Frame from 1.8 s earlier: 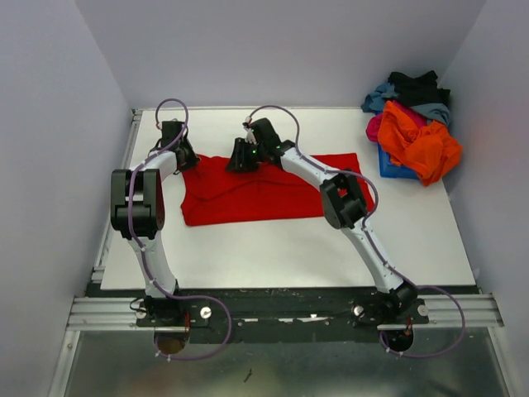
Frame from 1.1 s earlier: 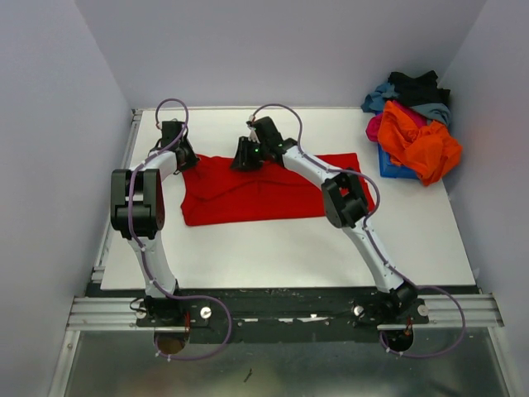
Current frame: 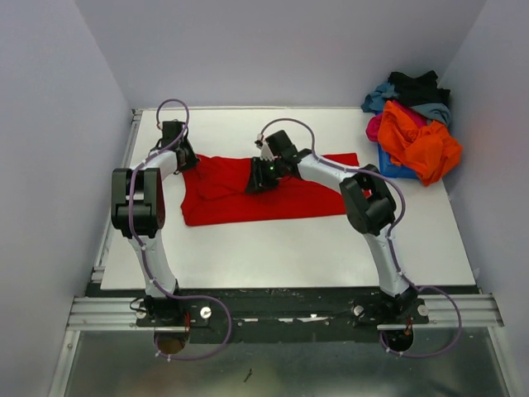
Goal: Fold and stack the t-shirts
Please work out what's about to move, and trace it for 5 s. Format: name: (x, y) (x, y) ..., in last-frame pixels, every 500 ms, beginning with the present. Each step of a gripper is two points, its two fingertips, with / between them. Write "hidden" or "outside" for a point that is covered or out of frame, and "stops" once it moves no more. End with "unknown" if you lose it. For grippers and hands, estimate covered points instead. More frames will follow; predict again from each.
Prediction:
robot's left gripper: (194, 164)/(194, 164) (194, 164)/(194, 164) (193, 164)/(193, 164) (193, 164)/(193, 164) (193, 164)/(193, 164) (193, 165)/(193, 165) (193, 165)/(193, 165) (193, 165)/(193, 165) (192, 165)/(192, 165) (191, 166)/(192, 165) (171, 173)/(183, 165)
robot's right gripper: (245, 193)/(252, 193) (227, 158)/(235, 157) (231, 171)/(238, 171) (237, 178)/(237, 178) (244, 189)/(244, 189) (244, 216)/(252, 214) (223, 183)/(232, 181) (219, 195)/(226, 194) (218, 212)/(224, 211) (222, 236)/(228, 233) (280, 203)/(280, 203)

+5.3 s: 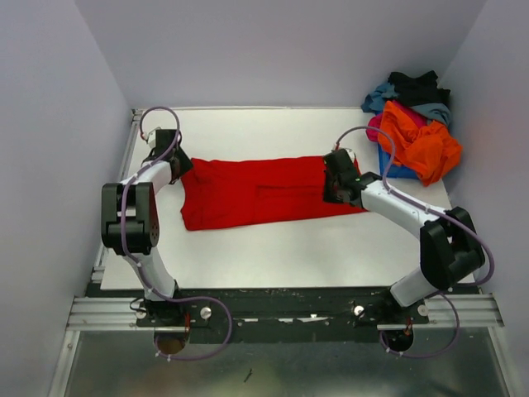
red t-shirt: (274, 190) (274, 190) (274, 190) (272, 191) (270, 192) (268, 192) (268, 190) (267, 188) (267, 190) (268, 195) (268, 200)
robot's left gripper: (174, 175)/(186, 167) (187, 169)/(187, 169) (191, 166)/(191, 166) (182, 171)/(193, 164) (177, 176)/(193, 166) (170, 171)/(183, 163) (175, 179)/(182, 175) (190, 156)/(190, 156) (239, 138)/(239, 138) (271, 135)/(271, 135) (276, 120)/(276, 120)
robot's right gripper: (327, 197)/(327, 197) (358, 200)/(360, 200) (365, 202)/(375, 207) (368, 207)/(368, 207) (365, 208)/(365, 208) (364, 207)/(364, 207) (363, 207)/(363, 207) (357, 216)/(357, 216) (316, 238)/(316, 238) (262, 254)/(262, 254) (243, 260)/(259, 257)

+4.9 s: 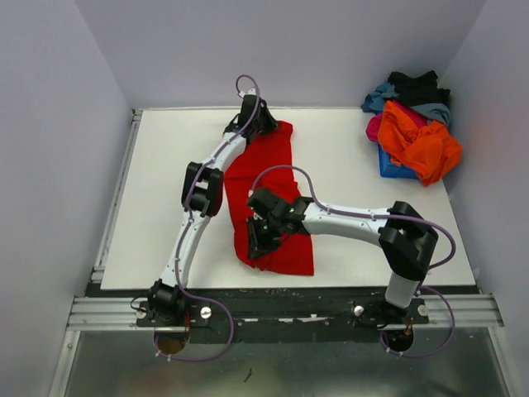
red t-shirt: (268, 199) (268, 204) (267, 205) (267, 205) (267, 205) (267, 205) (267, 205) (267, 205) (265, 193) (264, 182) (264, 175)
robot's left gripper: (277, 124)/(277, 124) (276, 117)/(277, 116) (254, 108)/(266, 100) (223, 150)/(237, 142) (223, 226)/(235, 221) (232, 261)/(243, 257) (232, 276)/(241, 274) (239, 282)/(240, 282) (248, 251)/(248, 251) (237, 214)/(237, 214) (234, 183)/(234, 183)
robot's right gripper: (248, 258)/(254, 258) (253, 233)/(270, 229) (288, 220)/(305, 219) (305, 239)/(317, 239) (314, 257)/(320, 257) (315, 271)/(319, 271) (316, 272)/(316, 272) (316, 272)/(316, 272) (307, 242)/(307, 242) (299, 203)/(299, 203) (297, 182)/(297, 182)

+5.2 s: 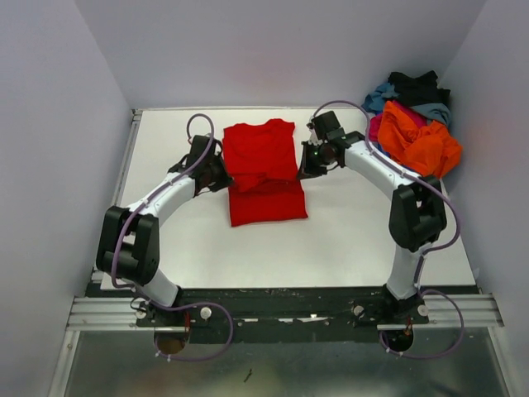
robot's left gripper: (233, 182)/(233, 182) (233, 181)/(236, 179) (221, 201)/(238, 191) (228, 217)/(240, 210) (229, 216)/(239, 211) (229, 219)/(236, 216) (230, 217)/(230, 217) (226, 213)/(226, 213) (222, 189)/(222, 189) (219, 158)/(219, 158) (225, 143)/(225, 143)
robot's right gripper: (298, 178)/(298, 178) (296, 171)/(297, 171) (299, 185)/(313, 187) (303, 205)/(311, 207) (306, 212)/(308, 213) (306, 213)/(306, 213) (306, 210)/(306, 210) (315, 201)/(315, 201) (308, 178)/(308, 178) (299, 147)/(299, 147) (305, 141)/(305, 141)

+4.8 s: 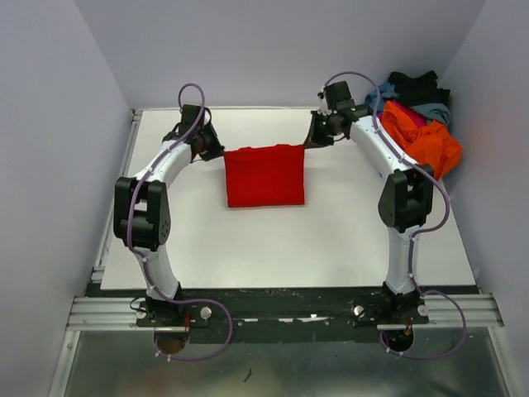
red t-shirt: (265, 176) (266, 175) (266, 173) (265, 172) (262, 171) (223, 160) (193, 152) (184, 150) stops
robot's left gripper: (224, 152)/(224, 152) (227, 139)/(227, 139) (214, 152)/(232, 143) (220, 171)/(231, 164) (229, 167)/(229, 167) (187, 151)/(187, 151) (153, 146)/(153, 146) (139, 156)/(158, 145) (174, 151)/(196, 137) (206, 200)/(228, 194) (206, 206)/(227, 201)
robot's right gripper: (304, 147)/(304, 147) (304, 136)/(304, 136) (298, 144)/(312, 149) (303, 145)/(316, 150) (304, 147)/(315, 151) (302, 141)/(313, 145) (299, 128)/(310, 132) (298, 134)/(317, 141) (314, 164)/(332, 169) (337, 200)/(358, 201) (340, 203)/(361, 205)

